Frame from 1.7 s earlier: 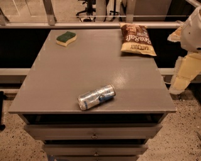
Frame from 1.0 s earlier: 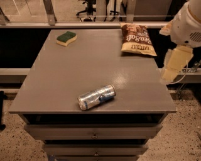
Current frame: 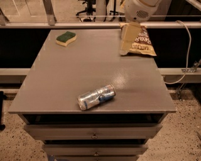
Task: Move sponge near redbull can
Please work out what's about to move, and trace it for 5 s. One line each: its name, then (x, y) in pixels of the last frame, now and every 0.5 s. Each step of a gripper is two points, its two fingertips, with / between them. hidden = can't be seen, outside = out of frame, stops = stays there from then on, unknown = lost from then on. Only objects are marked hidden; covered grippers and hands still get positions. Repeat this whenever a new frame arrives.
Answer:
green and yellow sponge: (66, 39) (66, 39) (66, 39) (66, 39) (66, 39) (66, 39) (66, 39) (66, 39) (69, 37) (74, 37) (83, 38)
robot gripper: (123, 53)/(120, 11) (109, 43)/(111, 10) (91, 35)/(97, 12) (74, 32)/(83, 17) (66, 36)/(76, 21) (58, 40)/(68, 26) (56, 42)/(65, 30) (59, 44)/(66, 33) (64, 43)/(69, 33) (70, 43)/(75, 33) (80, 45)/(85, 34)

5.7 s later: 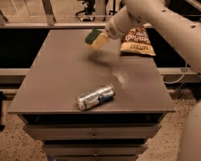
green and yellow sponge: (95, 39) (105, 42) (116, 42) (126, 44) (136, 52) (146, 60) (146, 66) (141, 71) (137, 77) (133, 80) (129, 81)
robot gripper: (92, 49)/(97, 35) (103, 52)/(108, 38) (115, 53)/(119, 38) (126, 54)/(129, 39) (138, 61)/(138, 46) (149, 68)/(147, 52) (151, 74)/(148, 58) (147, 80)/(144, 63) (144, 85)/(140, 68) (141, 88)/(137, 70) (138, 90)/(133, 71)

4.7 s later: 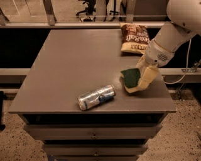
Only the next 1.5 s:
green and yellow sponge: (132, 80) (128, 81) (125, 82) (127, 84)
robot gripper: (140, 89)/(136, 71) (137, 90)/(132, 71) (134, 91)/(129, 72) (139, 93)/(131, 64)

